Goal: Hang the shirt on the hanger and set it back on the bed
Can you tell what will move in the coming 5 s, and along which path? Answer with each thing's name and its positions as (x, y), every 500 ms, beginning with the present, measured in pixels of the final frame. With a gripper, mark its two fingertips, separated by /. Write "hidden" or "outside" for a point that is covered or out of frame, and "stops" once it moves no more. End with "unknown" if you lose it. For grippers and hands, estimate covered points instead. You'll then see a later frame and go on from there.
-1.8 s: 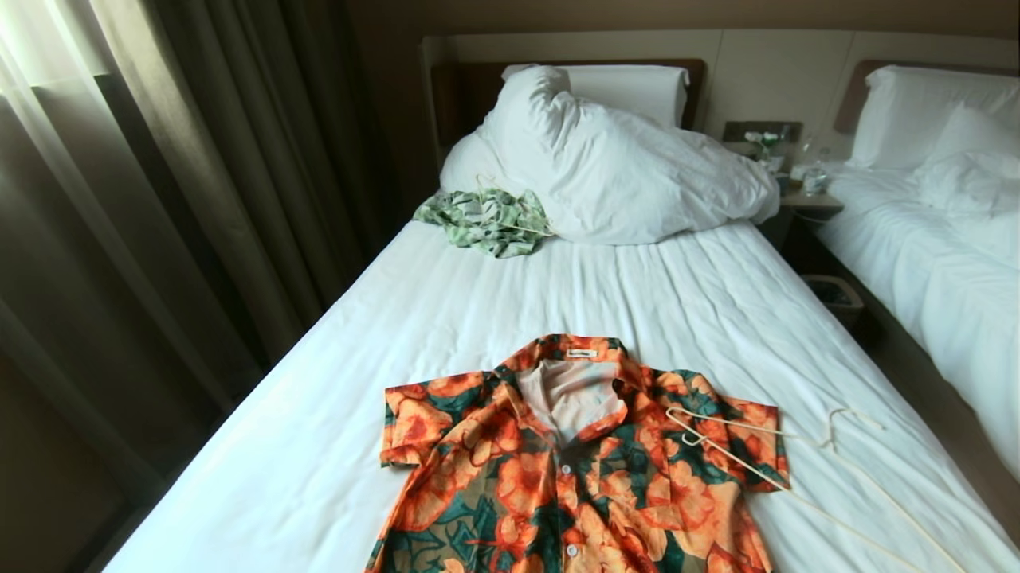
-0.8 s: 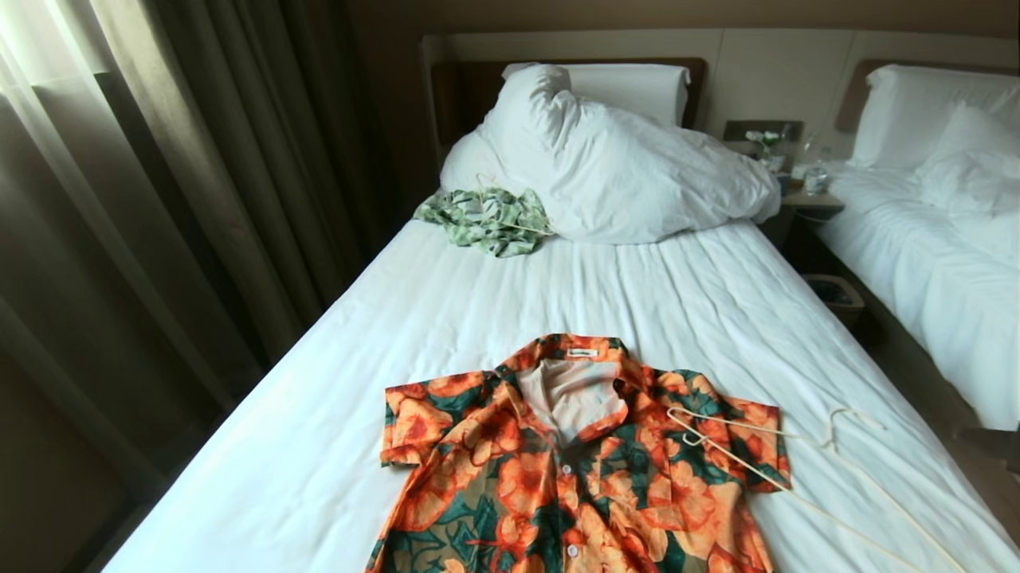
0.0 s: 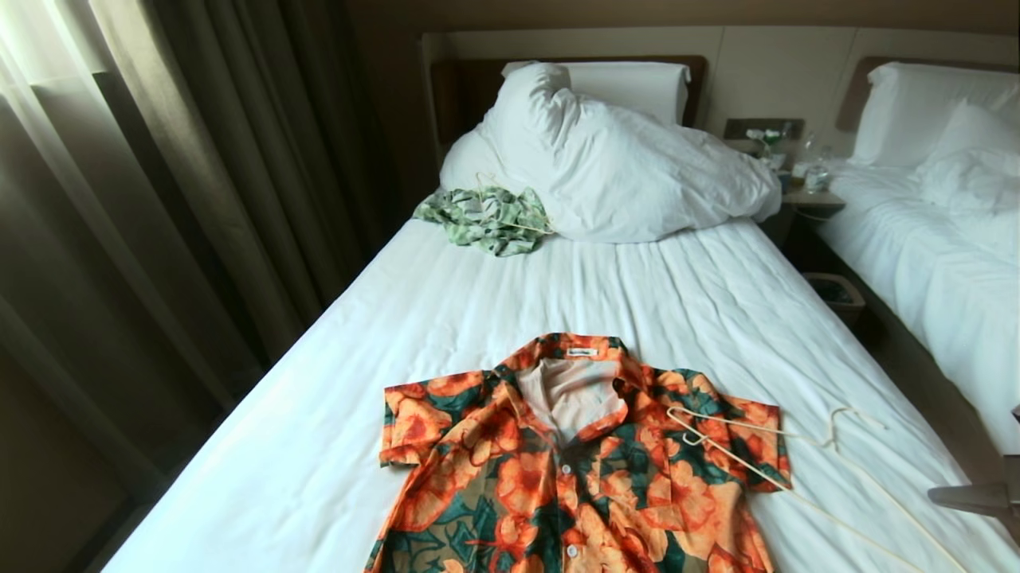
robot's right gripper: (923, 489)/(924, 489) (950, 499)/(950, 500) (951, 503)/(959, 514) (925, 491)/(935, 510) (903, 477)/(910, 493) (892, 473)/(904, 487) (858, 474)/(876, 478) (830, 461)/(844, 468) (844, 470)/(863, 477) (847, 477)/(872, 480) (815, 480)/(841, 477)

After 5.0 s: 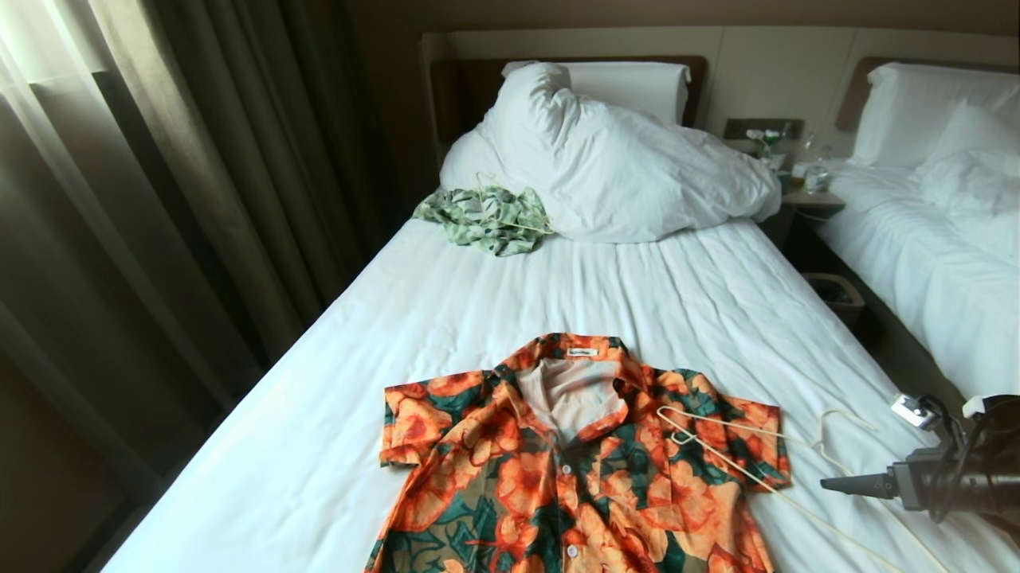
cream wire hanger: (814, 484) (802, 484) (805, 476) (808, 468) (834, 434) (851, 378) (846, 339) (847, 349) (847, 369) (861, 371) (873, 367)
robot's left gripper: outside outside outside outside outside outside outside outside outside (287, 458)/(289, 458) (425, 400)/(426, 400)
robot's right gripper: (815, 480)/(841, 477) (794, 485)/(815, 479) (796, 485)/(808, 480) (809, 470)/(810, 470) (859, 414)/(859, 414) (883, 350)/(883, 349) (883, 319)/(883, 318) (885, 339)/(884, 338) (889, 356)/(889, 355) (902, 361)/(902, 359) (920, 352)/(919, 351)

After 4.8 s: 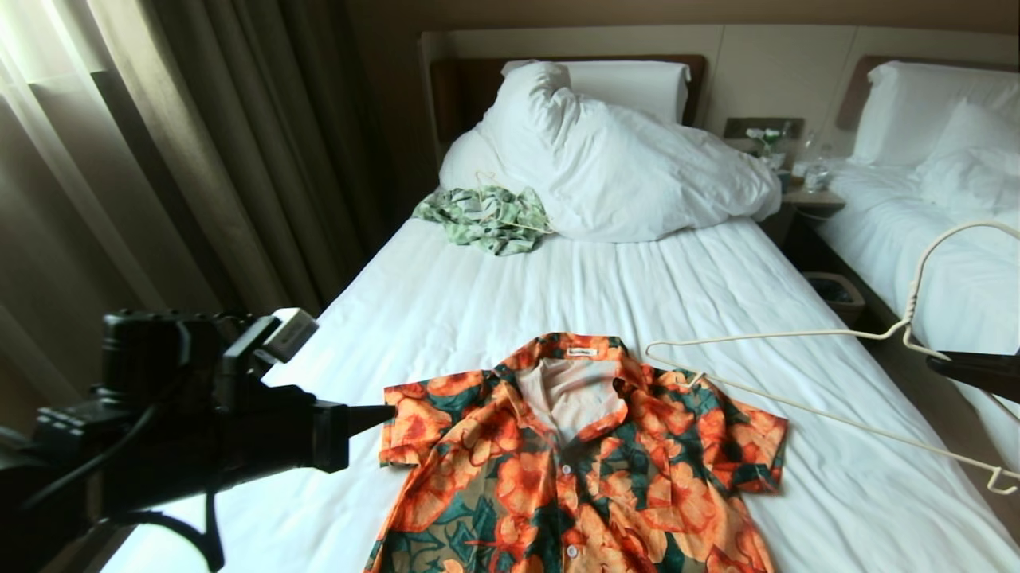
cream wire hanger: (870, 368) (877, 366) (881, 366) (880, 366) (879, 366) (878, 366) (862, 369) (820, 377) (778, 385) (753, 385) (738, 379)
robot's left gripper: (387, 413)/(388, 413) (447, 386)/(450, 386) (454, 381)/(484, 383) (480, 384)/(521, 386) (492, 376)/(537, 380) (509, 380)/(540, 384) (526, 377)/(527, 377) (522, 368)/(523, 368) (535, 352)/(536, 352) (551, 349)/(552, 349) (606, 342)/(607, 342)
robot's right gripper: (915, 355)/(915, 353) (926, 351)/(925, 349) (926, 351)/(926, 349) (924, 350)/(924, 349) (922, 350)/(922, 349) (921, 351)/(921, 350) (913, 355)/(913, 354) (858, 371)/(858, 370) (793, 366)/(793, 365) (779, 351)/(779, 350) (760, 355)/(759, 354)

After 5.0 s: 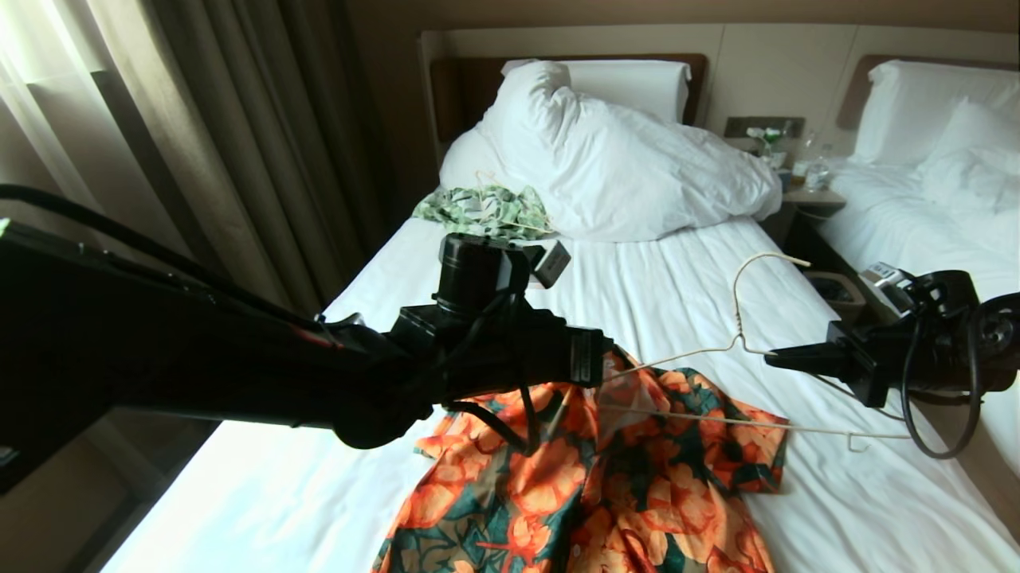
orange floral shirt: (585, 470) (601, 473) (627, 477) (645, 481) (651, 481) (647, 483) stops
cream wire hanger: (738, 379) (736, 382) (737, 383) (732, 393) (728, 407) (736, 418) (728, 439) (723, 447) (719, 439) stops
robot's left gripper: (606, 342)/(607, 342) (651, 327)/(652, 327) (743, 341)/(745, 342) (803, 368)/(806, 369) (816, 438)/(823, 441) (774, 442)/(849, 478) (753, 451)/(859, 505) (712, 466)/(826, 527) (647, 450)/(713, 481) (578, 442)/(583, 445) (566, 453)/(603, 492)
robot's right gripper: (760, 355)/(759, 354) (758, 358)/(757, 357) (757, 363)/(756, 362) (753, 376)/(752, 375) (760, 381)/(759, 380) (767, 385)/(766, 384) (756, 409)/(756, 408) (748, 428)/(747, 427) stops

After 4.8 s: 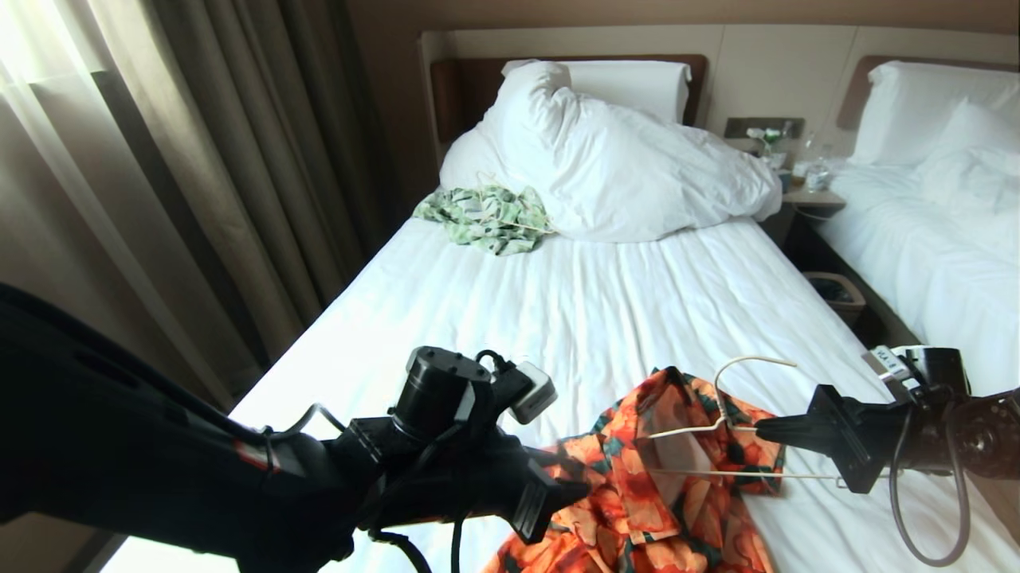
robot's left gripper: (556, 460)/(585, 487) (581, 425)/(626, 473) (582, 420)/(626, 475) (615, 407)/(664, 467) (616, 403)/(667, 465) (584, 408)/(638, 474) (560, 403)/(596, 468) (572, 410)/(608, 475) (603, 404)/(644, 469) (619, 410)/(666, 475) (628, 411)/(664, 461)

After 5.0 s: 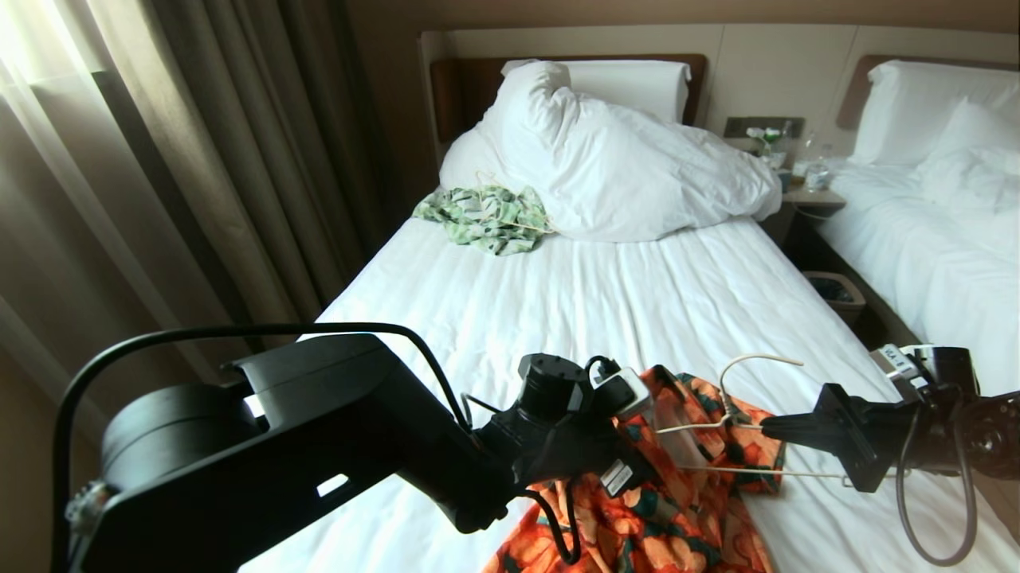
orange floral shirt: (645, 489) (647, 490) (647, 490) (644, 487) (641, 484) (637, 481) (629, 479) (616, 471) (598, 456) (583, 446) (574, 446)
cream wire hanger: (722, 436) (735, 442) (739, 442) (713, 414) (687, 385) (673, 360) (683, 341) (681, 312) (665, 270) (652, 242) (645, 240)
robot's left gripper: (628, 411)/(664, 461) (655, 437)/(657, 440) (656, 438)/(658, 441) (654, 431)/(655, 434) (627, 425)/(629, 428) (615, 388)/(618, 390) (628, 381)/(631, 384) (635, 354)/(638, 356) (611, 308)/(614, 310) (599, 277)/(603, 280) (595, 270)/(599, 272)
robot's right gripper: (756, 424)/(755, 423) (756, 424)/(755, 423) (768, 414)/(768, 412) (778, 424)/(764, 393) (829, 375)/(799, 346) (869, 318)/(829, 304) (836, 208)/(835, 210) (791, 251)/(791, 252) (797, 322)/(798, 323) (734, 377)/(737, 376) (640, 384)/(672, 371)

